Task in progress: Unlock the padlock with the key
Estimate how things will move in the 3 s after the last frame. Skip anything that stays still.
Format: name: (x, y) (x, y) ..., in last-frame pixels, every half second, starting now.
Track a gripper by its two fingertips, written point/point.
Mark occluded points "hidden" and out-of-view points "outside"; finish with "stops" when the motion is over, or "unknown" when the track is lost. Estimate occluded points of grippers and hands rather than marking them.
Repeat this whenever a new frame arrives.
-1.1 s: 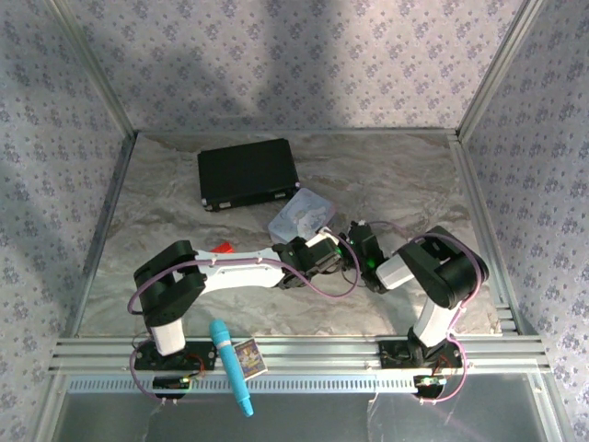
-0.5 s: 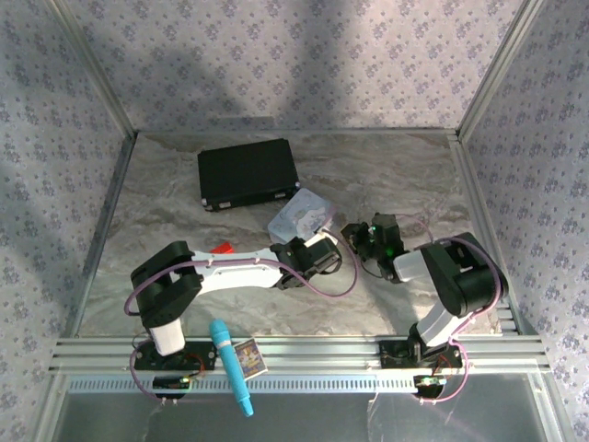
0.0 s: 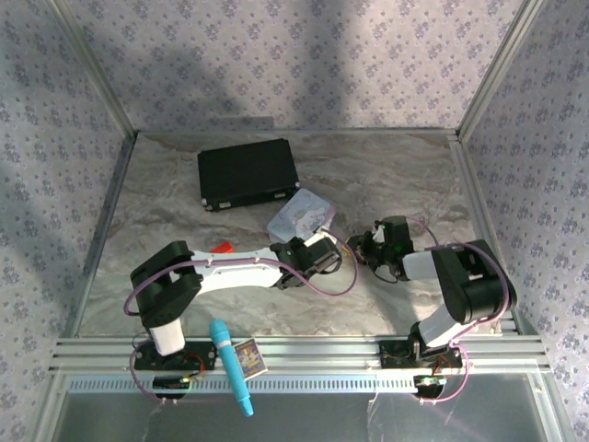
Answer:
light blue and pink tin box: (300, 220) (299, 221) (295, 223) (290, 224) stops
small brass padlock: (350, 245) (358, 250) (360, 253) (362, 256) (367, 260) stops
robot's left gripper: (299, 248)/(303, 252) (295, 246)/(301, 253) (275, 245)/(294, 260) (249, 246)/(272, 258) (233, 241)/(258, 249) (213, 236)/(249, 239) (144, 234)/(179, 224)
robot's right gripper: (345, 246)/(347, 248) (352, 253)/(354, 255) (352, 253)/(356, 258) (358, 255)/(365, 258) (369, 260)/(381, 265) (374, 238)/(406, 247) (403, 227)/(436, 233)

